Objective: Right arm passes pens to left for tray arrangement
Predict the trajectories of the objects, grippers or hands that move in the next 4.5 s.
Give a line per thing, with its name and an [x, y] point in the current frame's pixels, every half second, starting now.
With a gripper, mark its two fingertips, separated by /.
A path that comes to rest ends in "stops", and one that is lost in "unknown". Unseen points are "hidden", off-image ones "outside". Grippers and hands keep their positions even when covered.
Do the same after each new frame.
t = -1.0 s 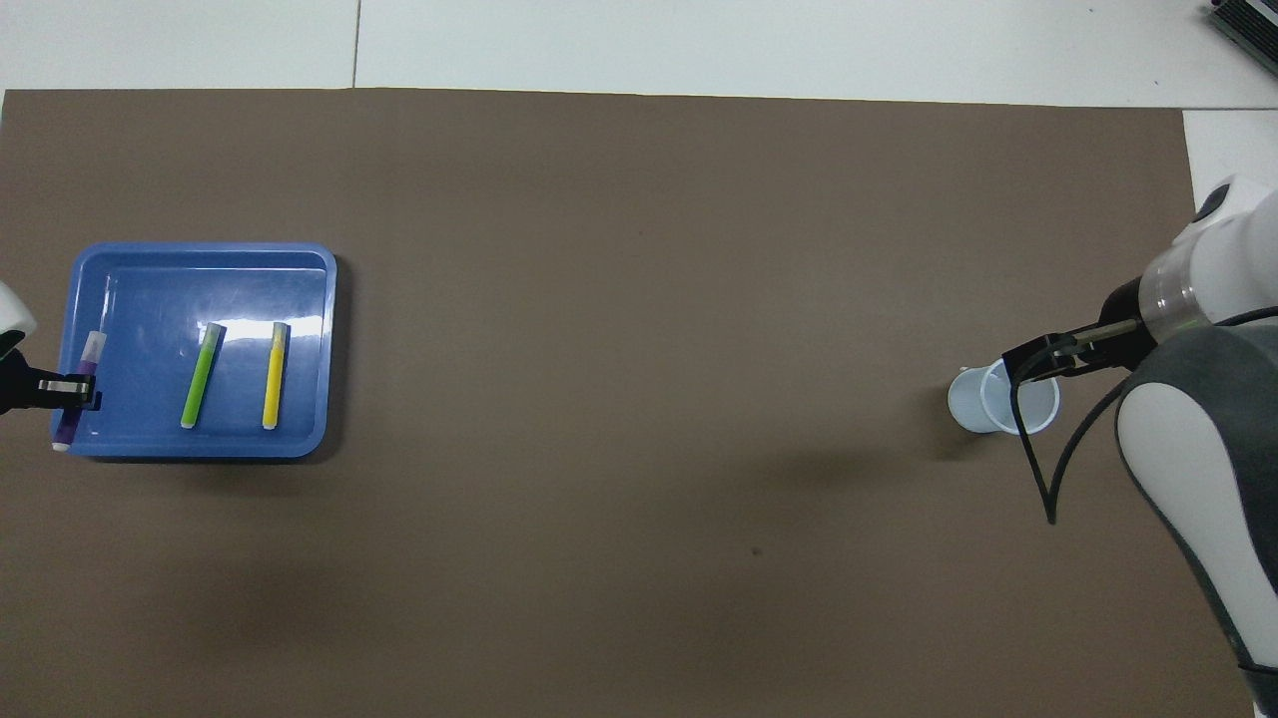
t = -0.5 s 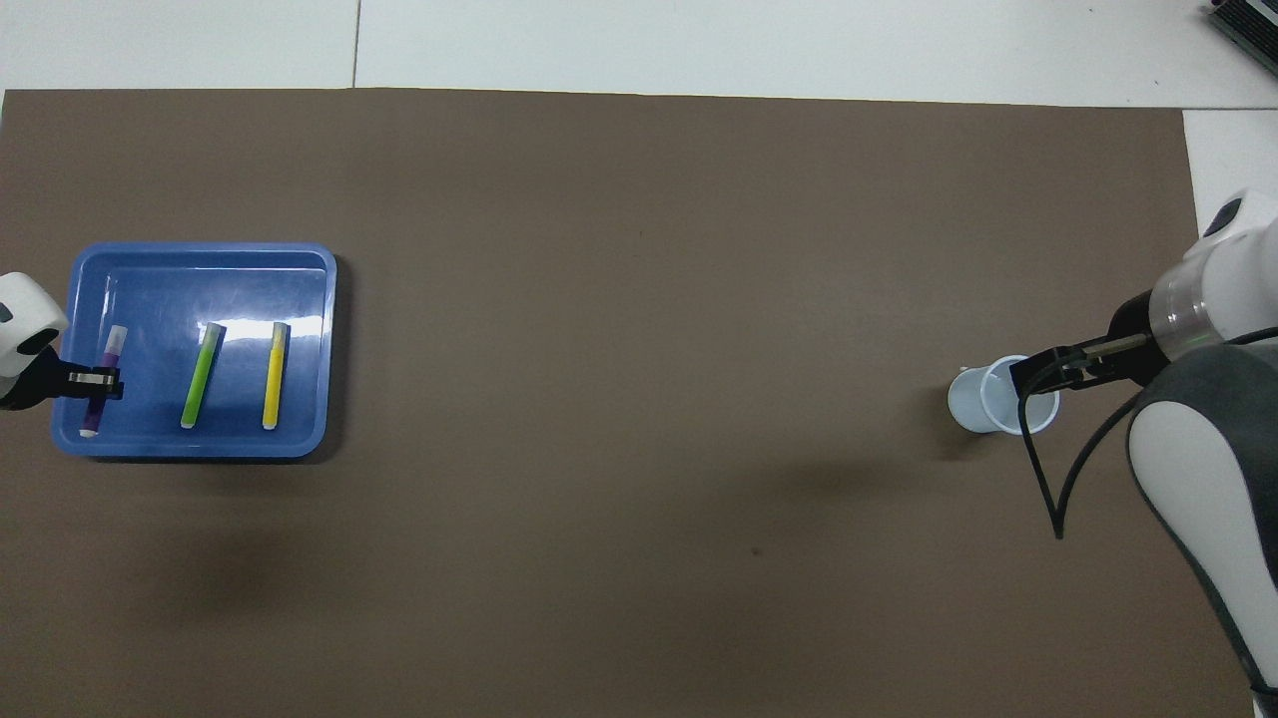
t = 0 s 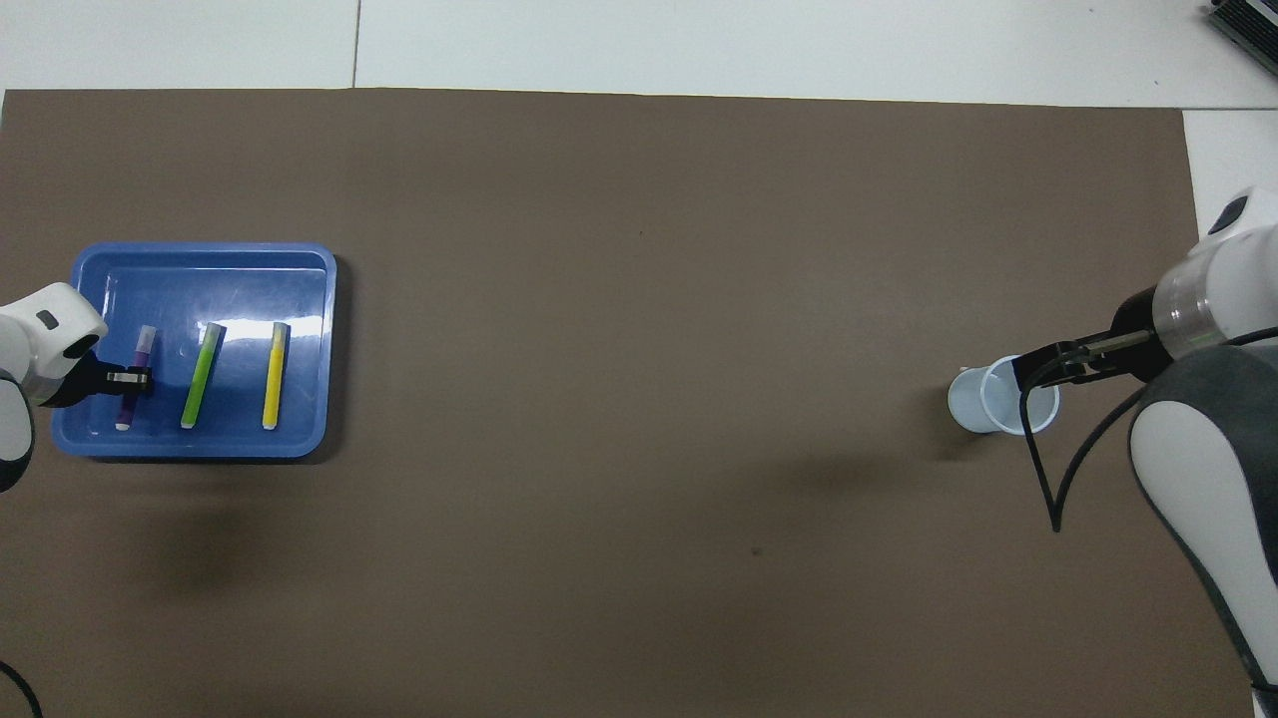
robot's left gripper: [144, 385]/[129, 385] [151, 387]/[125, 386] [156, 382]/[82, 381] [138, 336]/[54, 337] [155, 301]/[63, 304] [192, 277]/[97, 287] [159, 291]/[53, 302] [117, 324]/outside [133, 333]/[19, 346] [137, 341]/[24, 355]
robot's right gripper: [1118, 362]/[1024, 378] [1139, 363]/[1044, 377] [1137, 357]/[1041, 372] [1166, 357]/[1063, 374] [1185, 357]/[1080, 373] stops

